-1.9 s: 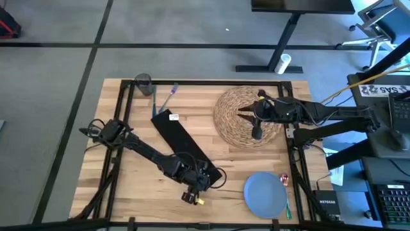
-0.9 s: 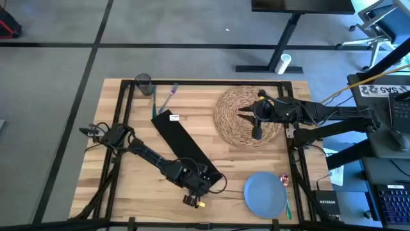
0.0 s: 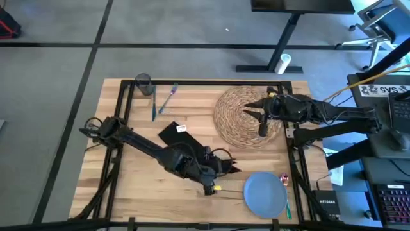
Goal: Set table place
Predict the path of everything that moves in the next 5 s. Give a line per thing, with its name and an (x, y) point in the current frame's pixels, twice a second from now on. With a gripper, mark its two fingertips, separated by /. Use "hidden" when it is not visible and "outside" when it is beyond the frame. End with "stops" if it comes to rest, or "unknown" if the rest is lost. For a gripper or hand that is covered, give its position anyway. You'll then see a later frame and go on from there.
left gripper: (233, 170)/(235, 162) (229, 164)/(229, 158) (215, 155)/(213, 151) (198, 144)/(195, 141) (188, 138)/(184, 135) (183, 135)/(180, 133) (180, 133)/(175, 132) (179, 133)/(170, 133) (180, 135)/(168, 134) (178, 134)/(166, 133) (181, 136)/(169, 134)

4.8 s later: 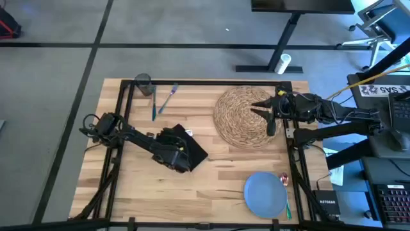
black cloth napkin: (185, 148) (185, 148) (184, 149) (178, 156) (170, 167) (169, 168) (168, 170) (165, 173) (165, 173) (160, 176) (156, 178)
left gripper: (177, 133)/(165, 132) (187, 140)/(176, 137) (188, 145)/(179, 142) (180, 153)/(171, 153) (172, 163)/(162, 164) (175, 160)/(162, 161) (170, 169)/(158, 169) (168, 171)/(158, 171) (167, 168)/(157, 169) (163, 170)/(152, 171) (161, 171)/(149, 172)

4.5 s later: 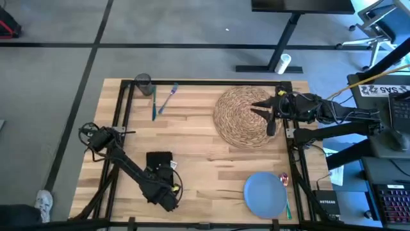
left gripper: (163, 170)/(152, 171) (161, 171)/(149, 172) (170, 159)/(159, 158) (182, 145)/(171, 141) (195, 123)/(190, 117) (199, 126)/(198, 114) (197, 120)/(195, 111) (185, 118)/(183, 113) (165, 124)/(161, 114) (158, 118)/(149, 112) (159, 110)/(150, 108)
right gripper: (251, 104)/(250, 109) (251, 104)/(250, 109) (251, 104)/(250, 109) (250, 103)/(249, 108) (250, 105)/(249, 110) (250, 105)/(249, 110) (247, 104)/(245, 109) (240, 101)/(239, 106) (234, 104)/(233, 109) (233, 103)/(231, 108) (233, 100)/(232, 105)

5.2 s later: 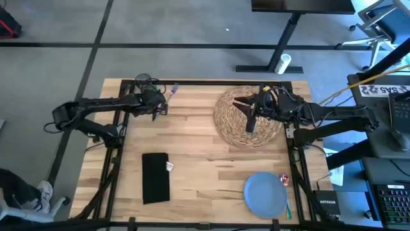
iridescent table knife: (154, 103) (155, 104) (156, 105) (159, 111) (164, 125) (168, 133) (168, 133) (173, 134) (182, 136) stops
iridescent fork: (168, 98) (169, 98) (169, 99) (170, 99) (171, 100) (174, 100) (174, 100) (175, 100) stops
left gripper: (159, 107)/(150, 106) (159, 108)/(152, 107) (159, 109)/(154, 109) (161, 115)/(157, 115) (166, 127)/(162, 127) (170, 133)/(165, 132) (171, 128)/(164, 127) (176, 127)/(169, 126) (184, 129)/(179, 128) (186, 130)/(181, 129) (188, 129)/(183, 128)

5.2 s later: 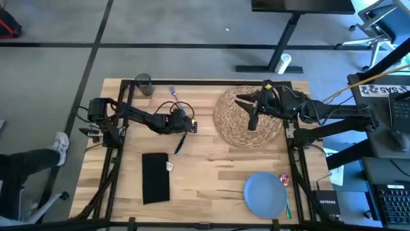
left gripper: (190, 129)/(185, 127) (194, 133)/(189, 129) (190, 114)/(181, 111) (181, 98)/(170, 98) (179, 94)/(170, 96) (178, 94)/(171, 95) (177, 94)/(173, 95) (177, 94)/(173, 95) (177, 94)/(173, 95) (177, 94)/(174, 96) (179, 97)/(175, 97)

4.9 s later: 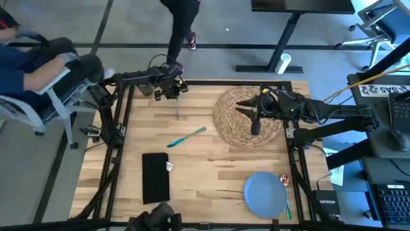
black cloth napkin: (156, 178) (156, 178) (156, 178) (156, 178) (156, 178) (156, 178) (156, 178) (155, 178) (151, 175) (147, 172) (147, 171)
iridescent fork: (177, 103) (178, 110) (175, 132) (170, 157) (172, 170) (169, 169) (161, 177) (158, 180) (154, 177) (149, 173) (147, 172)
left gripper: (179, 96)/(175, 96) (180, 101)/(176, 102) (178, 124)/(174, 124) (173, 151)/(169, 151) (174, 164)/(170, 165) (171, 164)/(167, 165) (162, 171)/(158, 172) (156, 175)/(152, 169) (152, 175)/(149, 162) (150, 174)/(146, 158) (149, 173)/(145, 157)

